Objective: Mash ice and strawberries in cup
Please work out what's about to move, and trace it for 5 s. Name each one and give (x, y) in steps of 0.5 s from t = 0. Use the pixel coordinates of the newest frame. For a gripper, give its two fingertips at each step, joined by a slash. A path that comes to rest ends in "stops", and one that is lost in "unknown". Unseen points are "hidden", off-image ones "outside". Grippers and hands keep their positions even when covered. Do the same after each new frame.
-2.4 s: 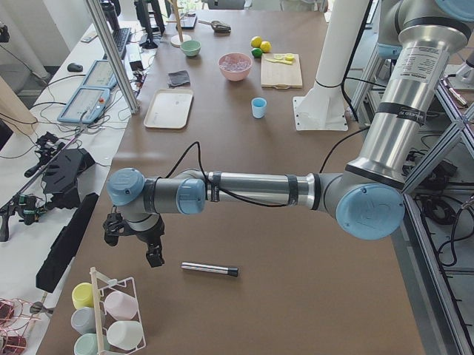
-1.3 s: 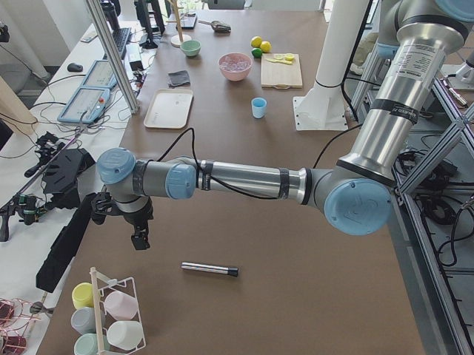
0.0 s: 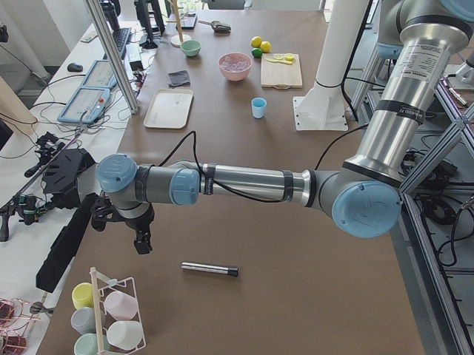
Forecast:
robot's left gripper: (149, 250)/(151, 222) (156, 255)/(159, 228) (159, 253)/(163, 225) (153, 245)/(159, 218) (154, 242)/(160, 216) (154, 240)/(159, 214) (153, 240)/(158, 213) (151, 239)/(157, 213) (151, 242)/(156, 215) stops
robot's right gripper: (213, 2)/outside (212, 0)/outside (212, 2)/outside (212, 8)/(212, 2) (215, 18)/(216, 12) (221, 32)/(220, 25) (227, 46)/(225, 38) (232, 59)/(229, 50) (231, 65)/(230, 56) (232, 68)/(231, 59) (233, 70)/(232, 60)

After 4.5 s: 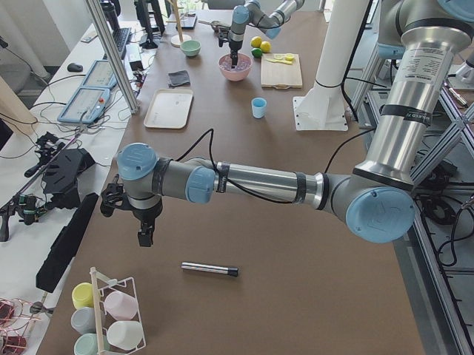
clear ice cube: (233, 70) (233, 70) (233, 70) (233, 70) (233, 67) (233, 67) (233, 68) (233, 69) (242, 80) (251, 90) (253, 94)
robot's left gripper: (150, 243)/(155, 216) (150, 243)/(155, 216) (150, 243)/(156, 217) (151, 244)/(156, 217) (151, 244)/(156, 217) (148, 241)/(154, 214) (140, 228)/(148, 203) (132, 214)/(142, 190) (130, 210)/(140, 186) (130, 212)/(140, 188) (131, 215)/(141, 190)
robot's right gripper: (232, 68)/(231, 59) (233, 70)/(232, 60) (233, 72)/(233, 62) (233, 71)/(233, 66) (232, 67)/(232, 64) (228, 61)/(228, 57) (225, 61)/(225, 58) (231, 70)/(230, 67) (244, 84)/(242, 82) (250, 93)/(248, 91) (253, 100)/(250, 97)

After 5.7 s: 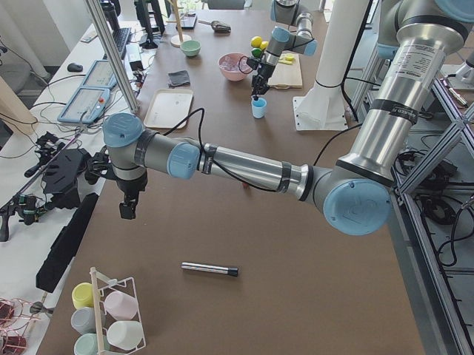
robot's left gripper: (133, 217)/(142, 192) (133, 218)/(142, 193) (133, 217)/(142, 192) (132, 213)/(142, 188) (136, 205)/(146, 180) (137, 201)/(147, 177) (136, 199)/(146, 175) (136, 198)/(146, 174) (136, 194)/(147, 171) (136, 192)/(148, 168) (142, 192)/(153, 168)
robot's right gripper: (254, 101)/(251, 98) (254, 101)/(251, 98) (256, 98)/(249, 91) (243, 86)/(237, 79) (228, 71)/(224, 65) (219, 61)/(216, 56) (214, 55)/(212, 49) (218, 51)/(216, 44) (228, 58)/(226, 51) (233, 67)/(232, 58) (233, 69)/(233, 60)

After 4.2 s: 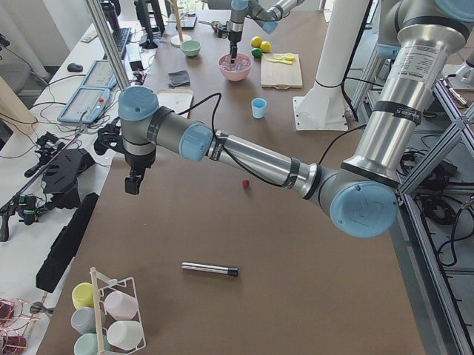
clear ice cube: (236, 69) (236, 69) (236, 69) (236, 69) (236, 69) (236, 69) (233, 67) (231, 65) (229, 63) (238, 73) (247, 84)
robot's left gripper: (136, 192)/(147, 169) (139, 192)/(150, 168) (142, 193)/(153, 169) (143, 194)/(154, 170) stops
robot's right gripper: (231, 64)/(230, 56) (233, 68)/(233, 59) (234, 70)/(234, 60) (235, 71)/(235, 61) (235, 72)/(235, 65) (234, 69)/(234, 66) (233, 64)/(233, 62) (231, 60)/(231, 57) (228, 65)/(228, 63) (236, 74)/(235, 72) (245, 86)/(243, 84)

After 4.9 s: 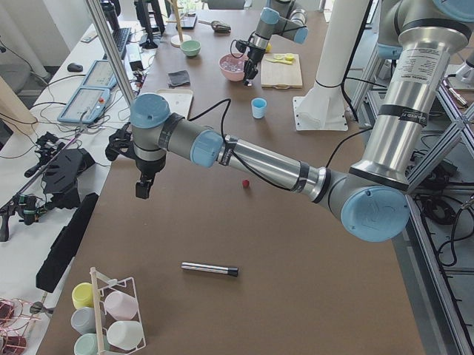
clear ice cube: (247, 84) (249, 89) (252, 95) hidden hidden hidden hidden hidden hidden hidden hidden
robot's left gripper: (146, 196)/(156, 172) (146, 197)/(156, 173) (146, 197)/(157, 173) (148, 199)/(158, 175) (148, 200)/(158, 176) (148, 199)/(158, 175) (148, 194)/(158, 170) (150, 193)/(161, 170) (152, 191)/(164, 168) (154, 183)/(166, 161) (155, 181)/(167, 160)
robot's right gripper: (244, 85)/(243, 83) (247, 93)/(246, 91) (250, 98)/(249, 96) (254, 101)/(253, 98) (257, 101)/(252, 96) (249, 92)/(243, 85) (232, 76)/(228, 69) (225, 62)/(222, 54) (224, 57)/(223, 48) (225, 57)/(226, 49) (227, 62)/(230, 54)

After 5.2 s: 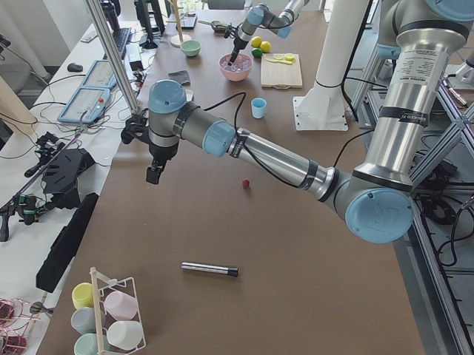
robot's left gripper: (155, 182)/(167, 161) (157, 185)/(169, 163) (160, 187)/(171, 165) (160, 188)/(171, 166) (160, 190)/(171, 167) (160, 190)/(171, 168) (160, 193)/(171, 171) (159, 197)/(170, 175) stops
robot's right gripper: (228, 65)/(231, 57) (228, 67)/(232, 59) (227, 68)/(231, 59) (227, 69)/(230, 62) (228, 67)/(228, 66) (228, 65)/(228, 65) (227, 68)/(229, 63) (226, 68)/(228, 60) (226, 68)/(227, 62) stops

